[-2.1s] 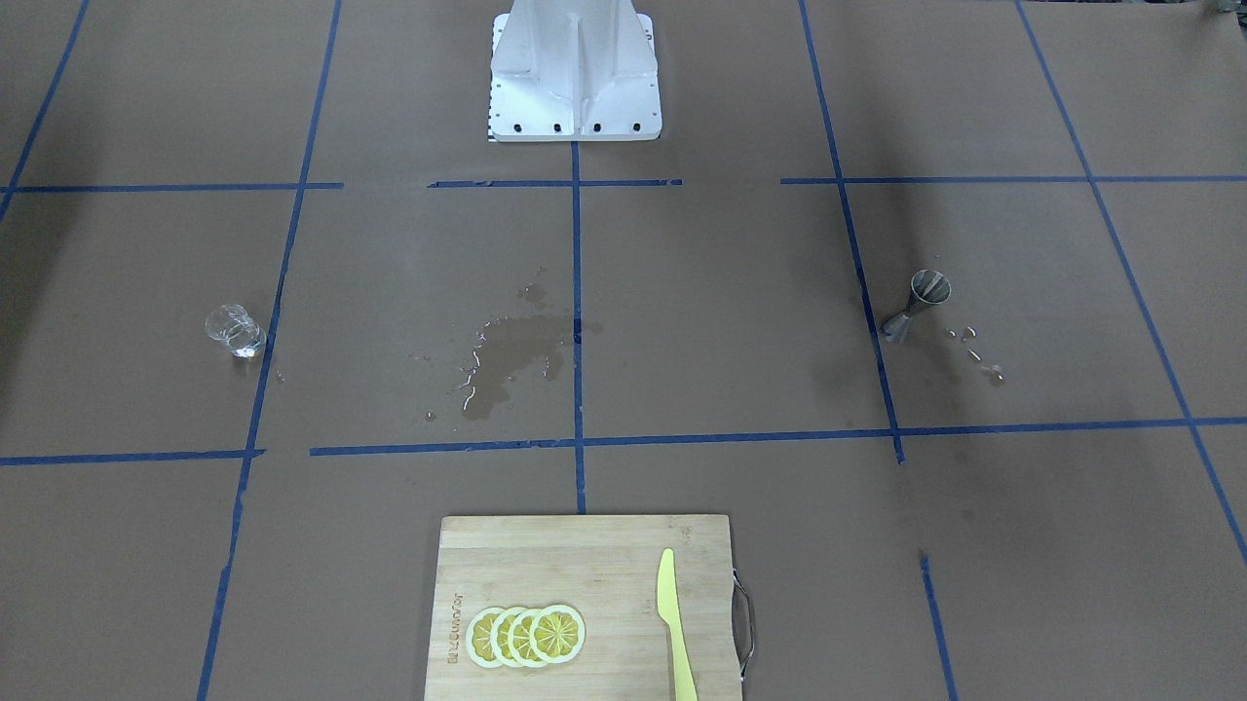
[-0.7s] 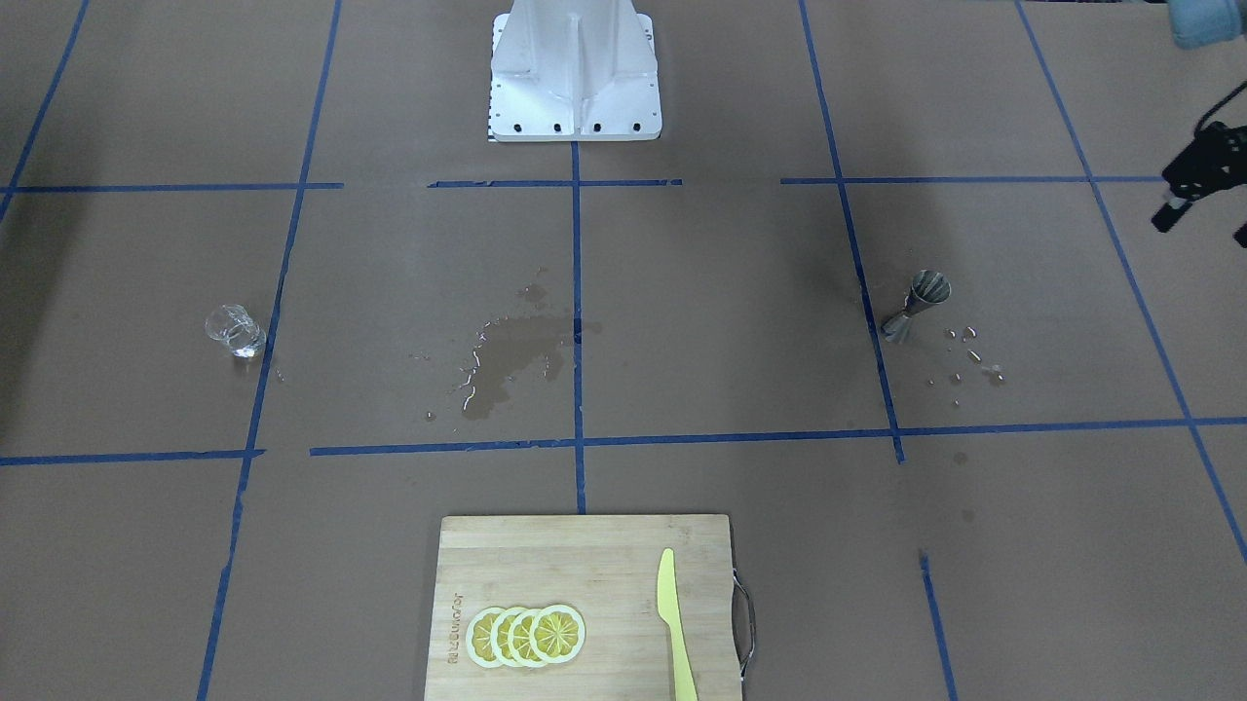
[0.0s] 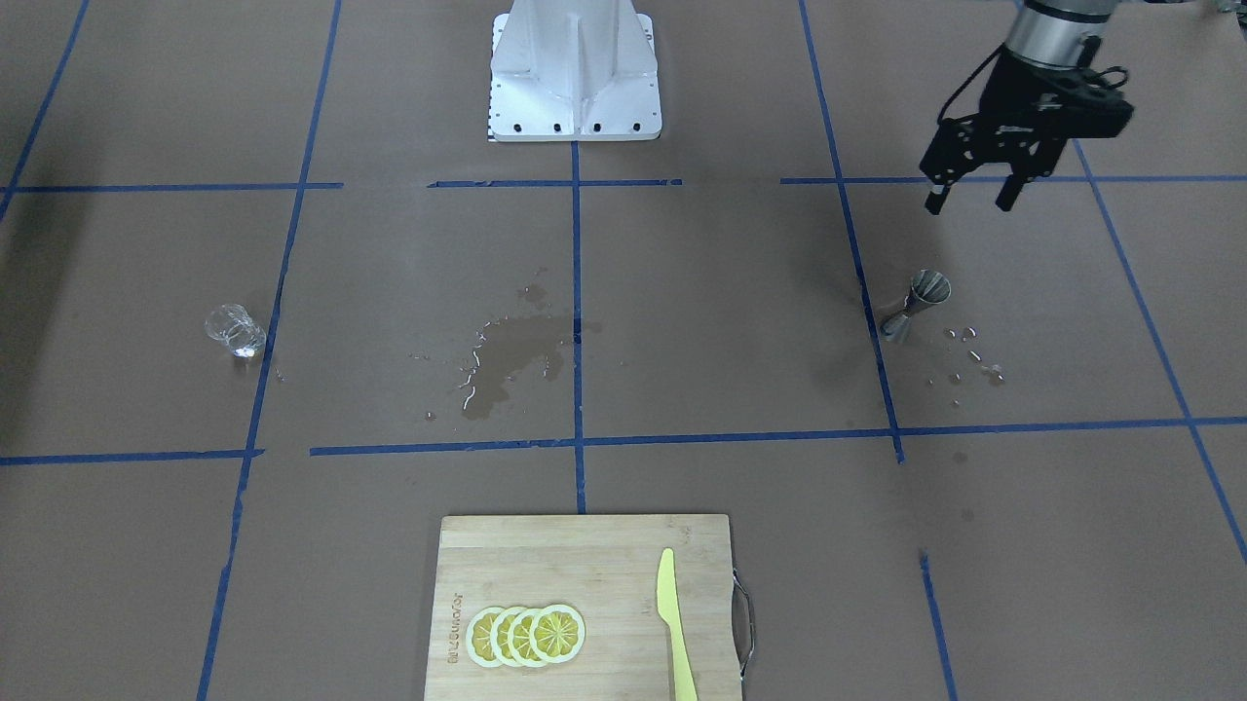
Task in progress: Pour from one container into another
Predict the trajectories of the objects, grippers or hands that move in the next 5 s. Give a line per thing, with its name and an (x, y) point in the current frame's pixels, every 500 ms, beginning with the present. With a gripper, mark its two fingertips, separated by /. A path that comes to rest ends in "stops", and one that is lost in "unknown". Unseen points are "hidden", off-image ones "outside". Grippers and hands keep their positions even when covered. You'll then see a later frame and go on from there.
robot's left gripper: (972, 209)/(910, 213) (921, 220)/(867, 230) (943, 260)/(887, 274) (919, 293)/(863, 308) (936, 300)/(882, 315) (947, 308)/(898, 323) (950, 316)/(905, 331) (946, 321)/(905, 334) (938, 325)/(904, 336) (933, 329)/(908, 337) (930, 331)/(911, 337)
robot's right gripper: outside outside outside outside (42, 198)/outside (56, 199)/outside stops

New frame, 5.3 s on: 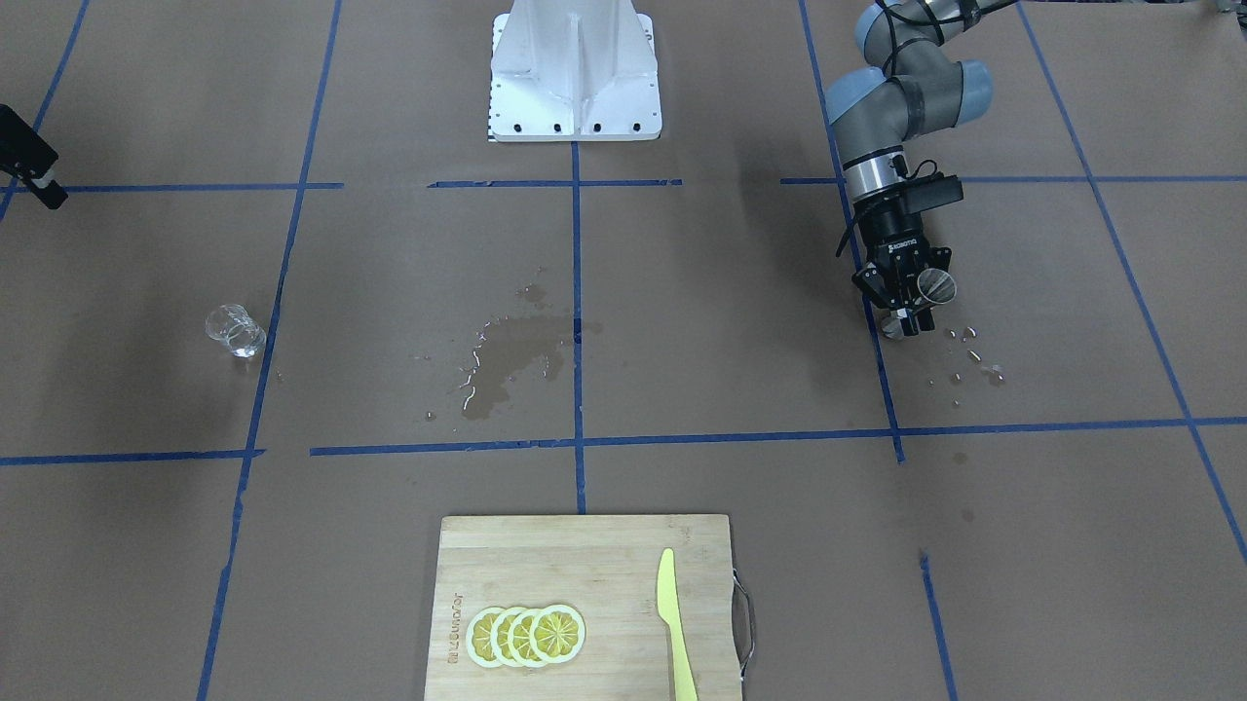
steel jigger: (920, 302) (916, 291) (912, 280) (908, 269) (888, 268) (871, 267) (864, 269) stops
robot's left gripper: (927, 331)/(913, 335) (923, 319)/(909, 323) (921, 313)/(906, 315) (904, 307)/(889, 307) (885, 309)/(867, 308) (869, 309)/(851, 308) (861, 312)/(843, 311) stops
robot's right gripper: (57, 202)/outside (80, 211)/(2, 211) (150, 229)/(73, 233) (202, 247)/(123, 254) (225, 270)/(149, 277) (252, 298)/(175, 304) (275, 324)/(201, 330) (267, 335)/(193, 340) (265, 337)/(191, 341) (270, 337)/(200, 341) (280, 339)/(213, 344)

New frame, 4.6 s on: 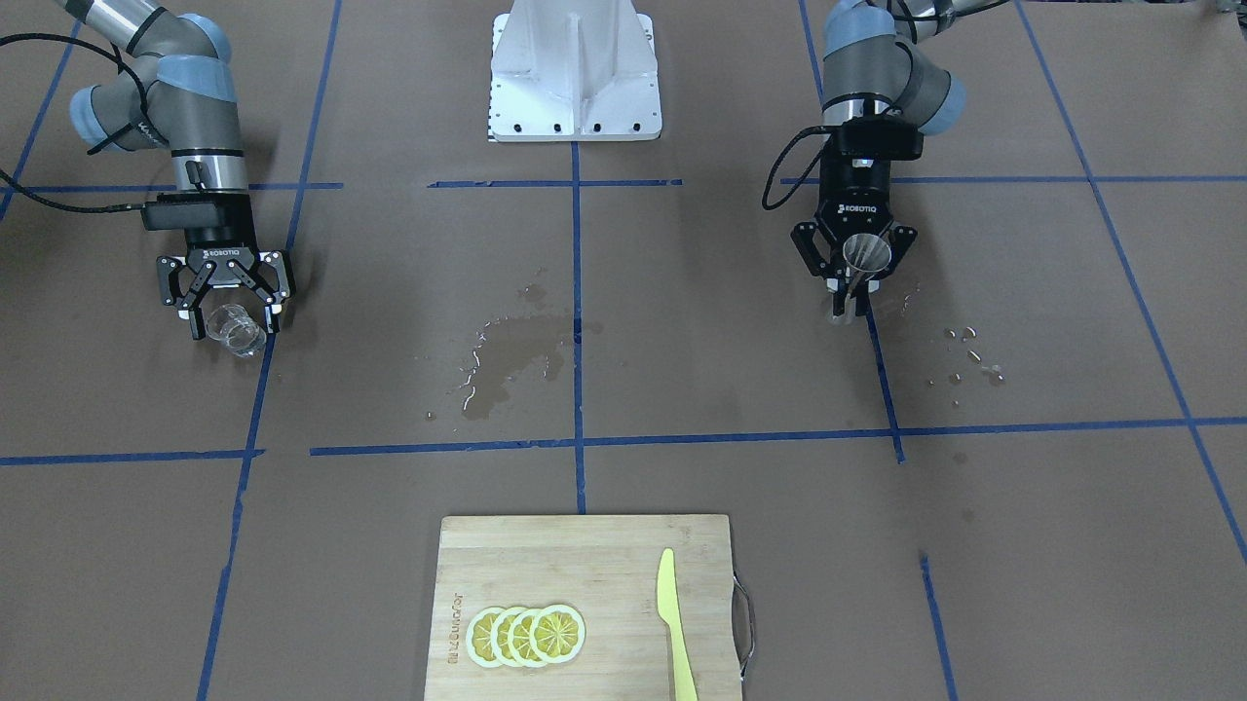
clear glass measuring cup: (236, 331) (238, 331) (239, 331) (252, 324) (267, 315) (296, 308) (336, 302) (376, 295) (406, 292) (432, 290) (458, 288)
steel jigger: (857, 273) (857, 273) (857, 273) (845, 270) (830, 266) (782, 265) (710, 266) (637, 267) (598, 277) (567, 290) (537, 302)
robot's left gripper: (860, 316)/(842, 315) (859, 316)/(841, 315) (858, 315)/(840, 314) (858, 315)/(840, 314) (853, 312)/(835, 311) (741, 303)/(724, 298) (657, 281)/(641, 274) (621, 297)/(608, 287) (594, 328)/(581, 319) (557, 333)/(545, 323) (532, 338)/(520, 328)
robot's right gripper: (270, 337)/(201, 341) (280, 340)/(213, 344) (275, 343)/(214, 347) (267, 347)/(227, 350) (283, 335)/(243, 340) (331, 331)/(289, 341) (359, 329)/(316, 344) (405, 310)/(365, 328) (439, 308)/(400, 326) (458, 310)/(420, 324) (473, 308)/(437, 320)

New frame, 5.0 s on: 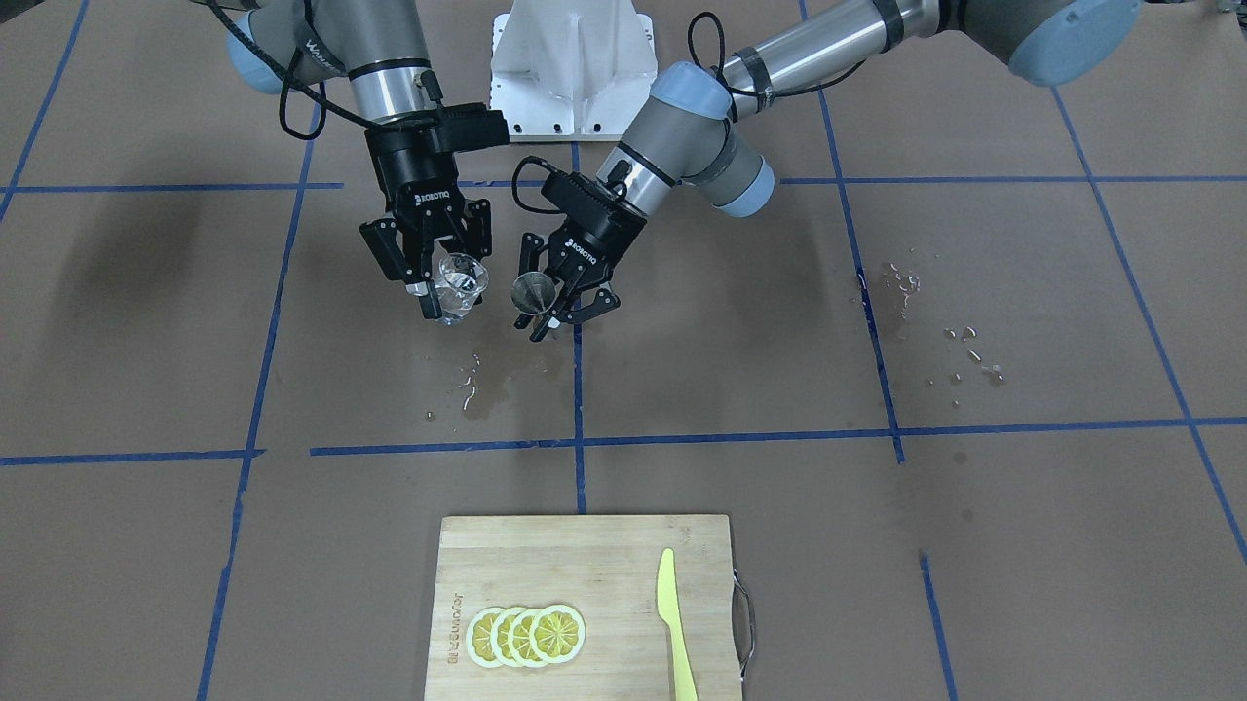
robot's right gripper: (472, 308)/(437, 320) (472, 311)/(439, 322) (465, 316)/(434, 326) (467, 317)/(439, 324) (475, 311)/(453, 315) (476, 305)/(459, 306) (473, 303)/(459, 302) (471, 300)/(459, 298) (475, 296)/(463, 292) (487, 292)/(467, 289) (477, 293)/(449, 290)

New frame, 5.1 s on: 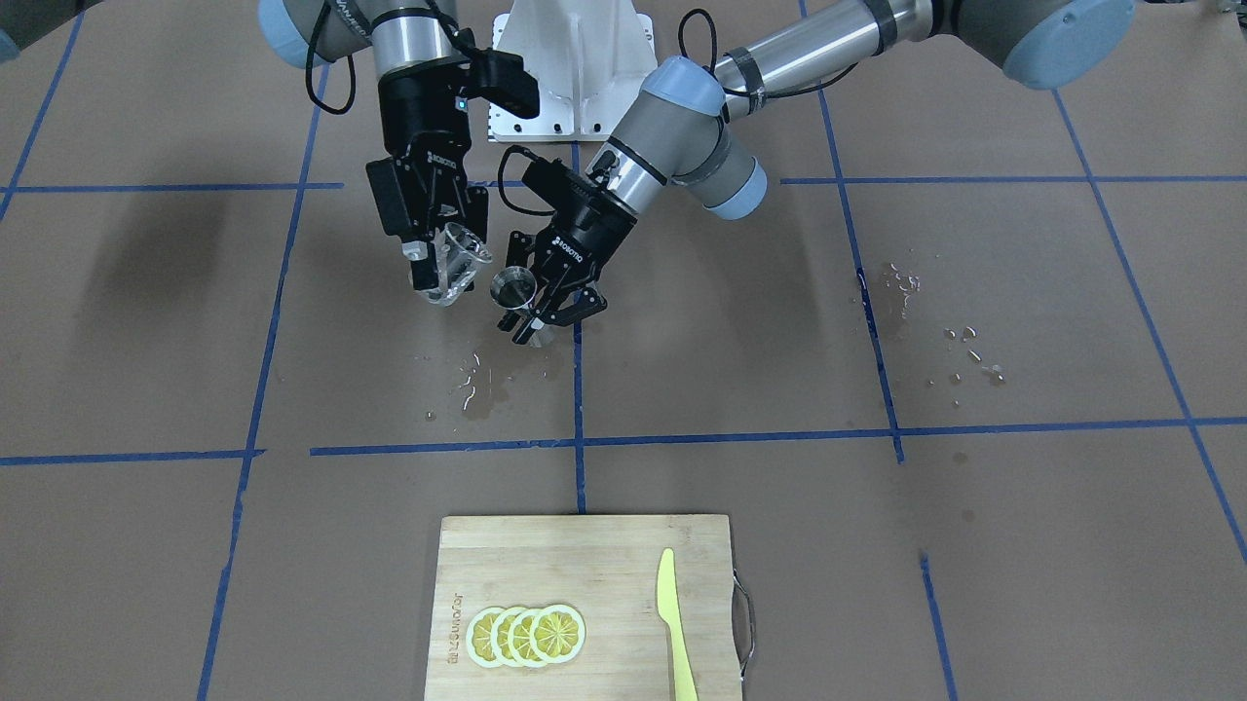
clear glass measuring cup: (454, 265) (367, 255) (302, 254) (279, 267) (257, 281) (229, 293) (196, 304) (183, 309) (202, 302) (213, 298) (222, 295)
steel jigger: (522, 302) (552, 315) (608, 325) (716, 332) (824, 338) (901, 331) (955, 314) (976, 300) (940, 288) (922, 286) (909, 285)
robot's left gripper: (516, 340)/(504, 330) (527, 351)/(514, 340) (585, 363)/(571, 353) (671, 378)/(654, 370) (809, 389)/(791, 383) (940, 374)/(922, 371) (1022, 355)/(1005, 356) (969, 330)/(954, 331) (940, 322)/(925, 324) (915, 319)/(900, 320) (912, 320)/(897, 320)
robot's right gripper: (463, 294)/(432, 291) (376, 290)/(326, 288) (336, 287)/(277, 289) (356, 293)/(312, 300) (305, 305)/(265, 308) (232, 322)/(187, 320) (199, 335)/(154, 333) (207, 336)/(162, 336) (228, 329)/(184, 330) (237, 326)/(194, 327) (243, 325)/(200, 326)

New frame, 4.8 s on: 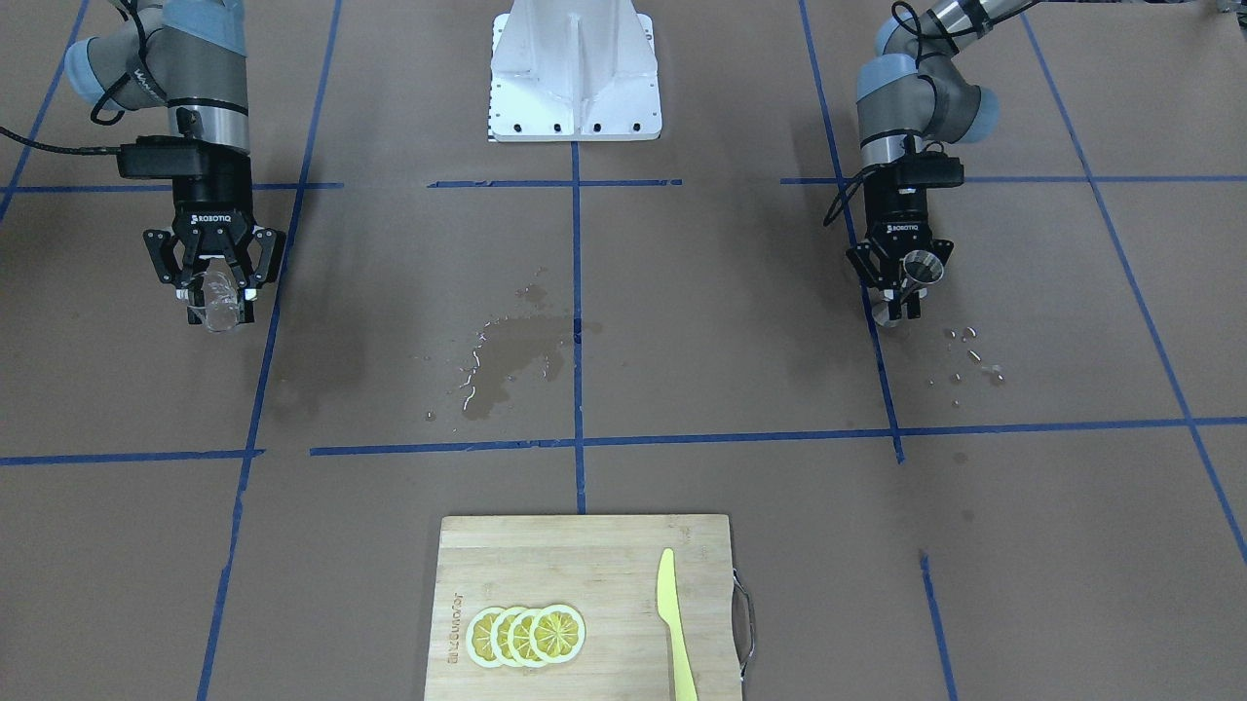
clear glass measuring cup: (220, 296) (226, 294) (231, 291) (234, 291) (236, 293) (237, 295) (241, 295) (250, 294) stops
robot's left gripper: (912, 319)/(897, 320) (912, 320)/(897, 321) (922, 317)/(887, 319) (927, 300)/(861, 299) (941, 284)/(874, 279) (963, 257)/(896, 247) (972, 220)/(907, 204) (979, 214)/(914, 196) (984, 216)/(919, 198) (979, 212)/(914, 192) (982, 199)/(918, 175)
robot's right gripper: (241, 326)/(198, 326) (249, 321)/(206, 322) (255, 318)/(213, 319) (258, 317)/(216, 317) (259, 317)/(219, 316) (259, 318)/(219, 317) (259, 321)/(220, 319) (268, 317)/(229, 316) (287, 307)/(220, 307) (290, 289)/(220, 291) (271, 254)/(203, 257)

